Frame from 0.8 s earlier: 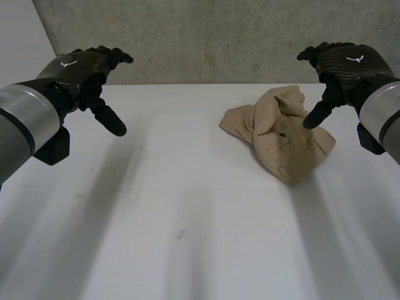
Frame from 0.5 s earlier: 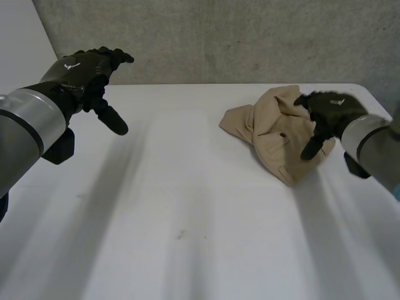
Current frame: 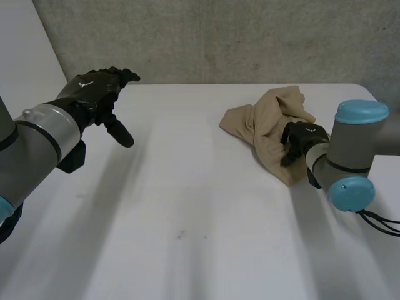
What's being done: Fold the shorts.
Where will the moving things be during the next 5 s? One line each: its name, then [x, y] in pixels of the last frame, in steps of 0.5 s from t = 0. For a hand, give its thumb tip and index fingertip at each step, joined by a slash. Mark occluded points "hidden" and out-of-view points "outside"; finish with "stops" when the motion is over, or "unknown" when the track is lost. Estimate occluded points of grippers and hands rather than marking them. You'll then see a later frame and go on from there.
khaki shorts: [276, 133] [265, 155] [255, 177] [232, 188] [206, 197] [197, 201] [190, 134] [191, 154] [185, 179] [181, 173] [184, 168]
left black-gloved robot hand: [129, 143]/[138, 78] [165, 163]/[182, 113] [200, 182]/[227, 148] [177, 184]/[200, 144] [139, 180]/[154, 130] [125, 190]/[136, 152] [87, 111]/[79, 77] [100, 105]/[93, 72] [143, 126]/[150, 77] [122, 170]/[132, 117] [104, 224]/[117, 180]
right black-gloved robot hand: [284, 163]/[284, 141] [273, 175]/[262, 153] [262, 188]/[241, 165] [257, 192]/[234, 168] [254, 194]/[232, 170] [256, 194]/[235, 170] [306, 117]/[284, 87] [292, 103]/[274, 75] [257, 107]/[241, 69] [268, 187]/[247, 144] [254, 225]/[230, 180]

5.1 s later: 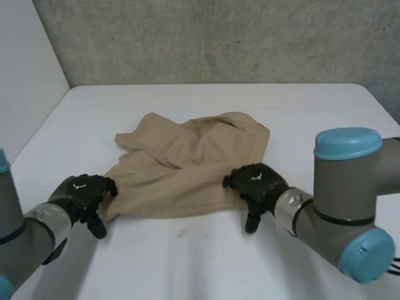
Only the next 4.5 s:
khaki shorts: [185, 167] [186, 163] [186, 163] [188, 163] [190, 168] [191, 170] [190, 164] [198, 172] [206, 152] [182, 144]
left black-gloved robot hand: [101, 234]/[114, 192] [103, 216]/[116, 173] [99, 206]/[113, 164] [94, 213]/[107, 168] [103, 238]/[117, 192] [112, 244]/[123, 207] [107, 204]/[113, 182] [100, 172]/[106, 153] [117, 116]/[123, 101] [120, 148]/[127, 128]
right black-gloved robot hand: [250, 229]/[226, 184] [245, 206]/[227, 169] [242, 196]/[234, 178] [263, 180]/[256, 166] [266, 184]/[259, 169] [267, 187]/[260, 171] [276, 181]/[266, 164] [305, 175]/[291, 155] [306, 110]/[297, 91] [296, 152]/[285, 115]

